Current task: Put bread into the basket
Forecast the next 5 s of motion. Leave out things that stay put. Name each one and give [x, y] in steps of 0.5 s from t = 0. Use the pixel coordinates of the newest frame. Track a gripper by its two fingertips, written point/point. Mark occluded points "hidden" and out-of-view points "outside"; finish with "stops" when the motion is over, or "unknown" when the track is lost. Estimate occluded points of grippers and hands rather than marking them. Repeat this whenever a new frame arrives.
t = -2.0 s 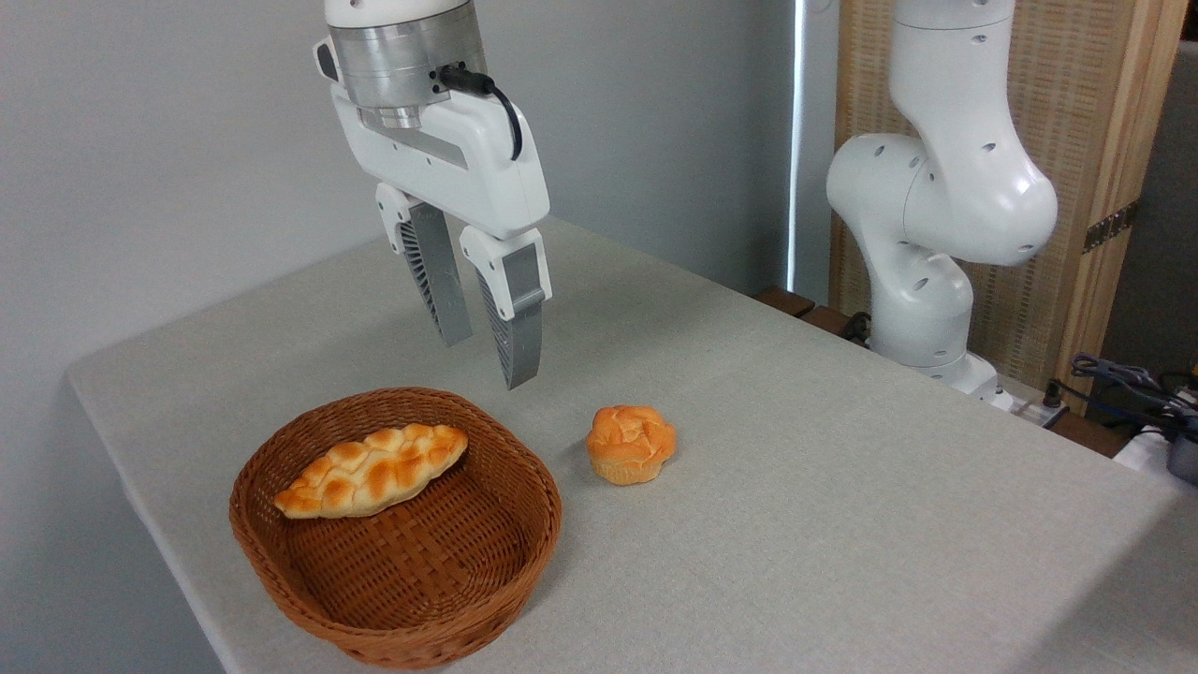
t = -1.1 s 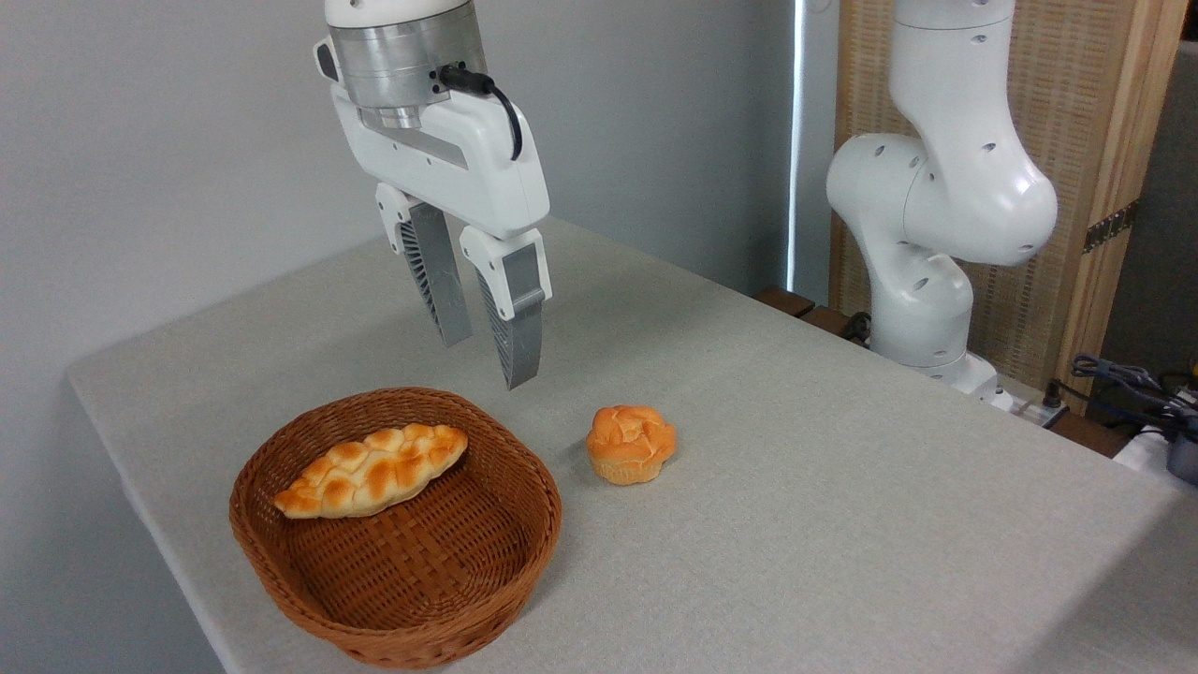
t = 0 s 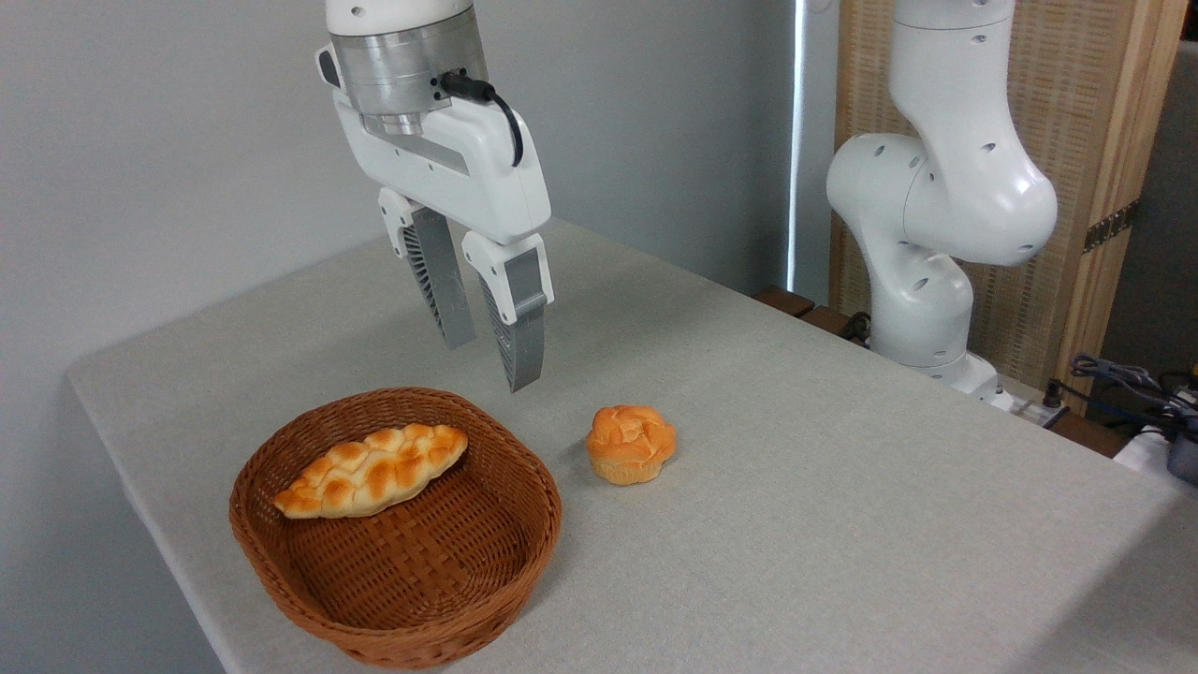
robot gripper: [462, 344]/[526, 386] [507, 349]/[572, 388] [552, 354]/[618, 391] [597, 369]/[663, 404] [610, 382]/[674, 419] [614, 390]/[675, 427] [612, 395]/[671, 433] [607, 398]/[664, 439] [614, 397]/[659, 442] [618, 398]/[655, 445] [622, 399]/[650, 447]

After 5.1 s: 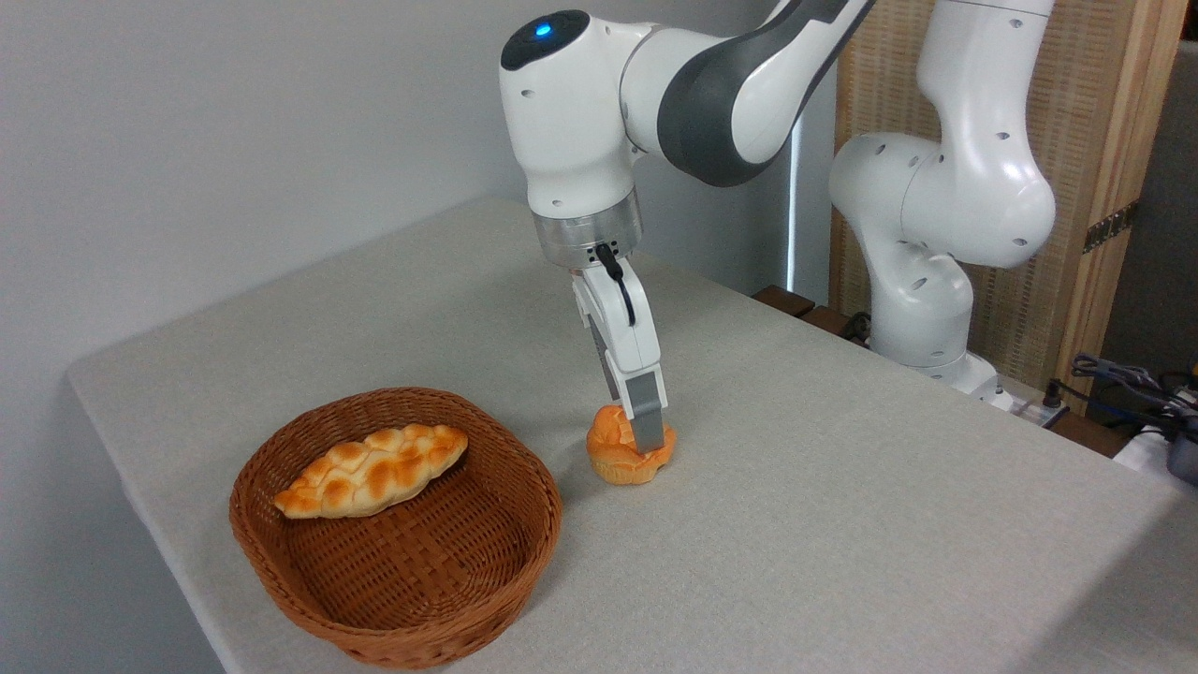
robot gripper: [623, 399]/[650, 447] [625, 399]/[650, 449] [622, 399]/[645, 450] [618, 402]/[635, 455] [622, 407]/[638, 463] [624, 411]/[639, 465] [626, 415]/[640, 467] [627, 419]/[640, 467] stops

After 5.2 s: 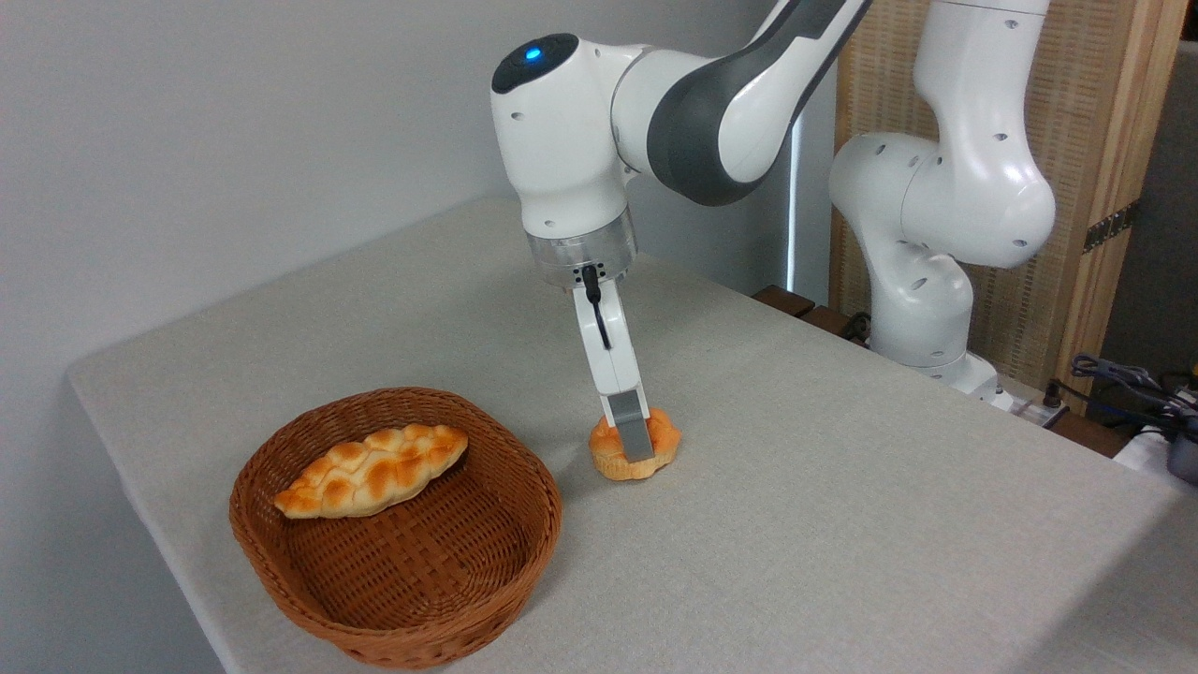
orange muffin-shaped bread: [635, 442] [632, 428] [614, 410] [544, 412] [462, 420] [432, 478] [420, 519] [419, 519] [421, 543] stops
robot gripper: [631, 429]/[640, 459] [625, 411]/[634, 439] [608, 391]/[618, 419] [539, 391]/[553, 420] [456, 394]/[477, 426] [425, 451]/[450, 484] [411, 489]/[440, 531] [410, 487]/[441, 534] [402, 475]/[445, 538] [410, 424]/[463, 482] [422, 365]/[485, 411]

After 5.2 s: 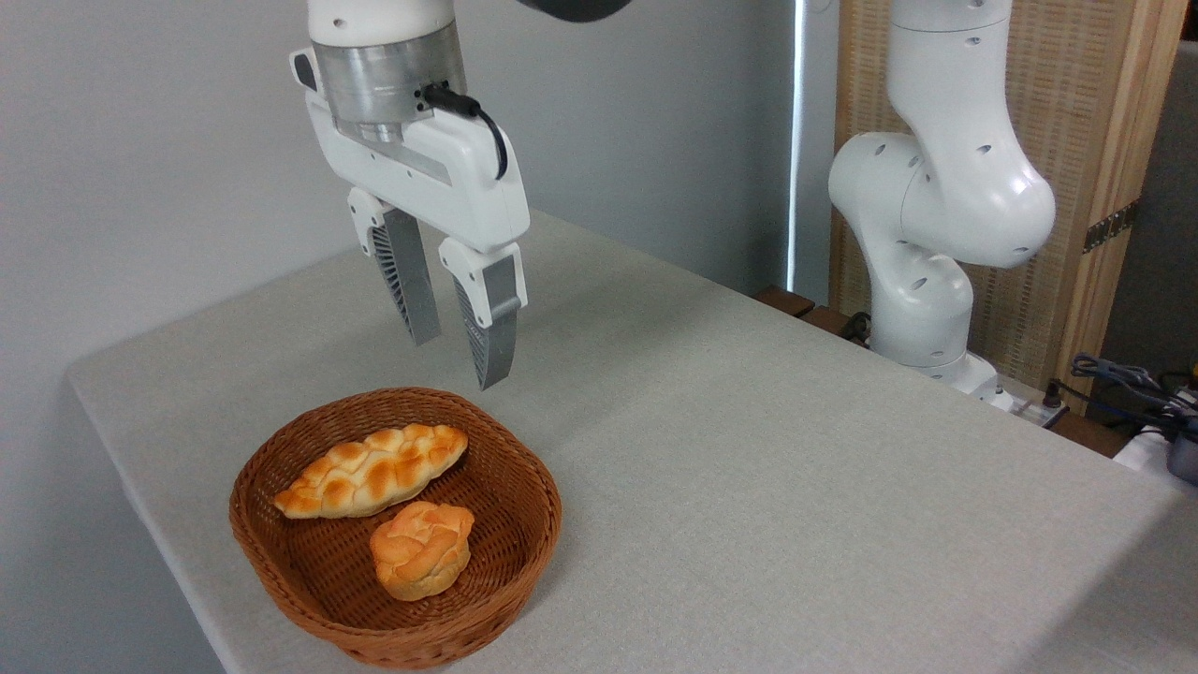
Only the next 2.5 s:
robot gripper: [427, 341]/[494, 382] [421, 322]/[485, 365] [423, 313]/[487, 354] [428, 311]/[495, 350] [434, 309]/[503, 348] [438, 307]/[507, 346]

